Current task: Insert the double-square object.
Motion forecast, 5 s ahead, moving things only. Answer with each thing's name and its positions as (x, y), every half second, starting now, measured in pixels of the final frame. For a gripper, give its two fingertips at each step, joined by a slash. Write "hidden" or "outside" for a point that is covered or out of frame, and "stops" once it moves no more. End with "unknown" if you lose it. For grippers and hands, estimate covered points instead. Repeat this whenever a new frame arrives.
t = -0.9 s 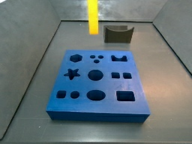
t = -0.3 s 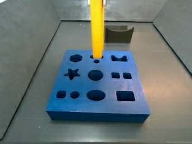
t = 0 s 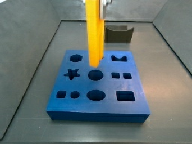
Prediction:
yellow double-square peg: (95, 32) (94, 40) (95, 40) (96, 39) (103, 33) (115, 29) (126, 35) (131, 44) (130, 46) (129, 49) (126, 52)
gripper: (104, 16)/(88, 15) (100, 31)/(88, 27) (98, 32)/(90, 26) (95, 33)/(92, 26) (101, 26)/(98, 18) (115, 19)/(114, 11) (128, 25)/(128, 17) (134, 41)/(133, 33) (133, 40)/(132, 32) (131, 44)/(130, 35) (128, 46)/(126, 37)

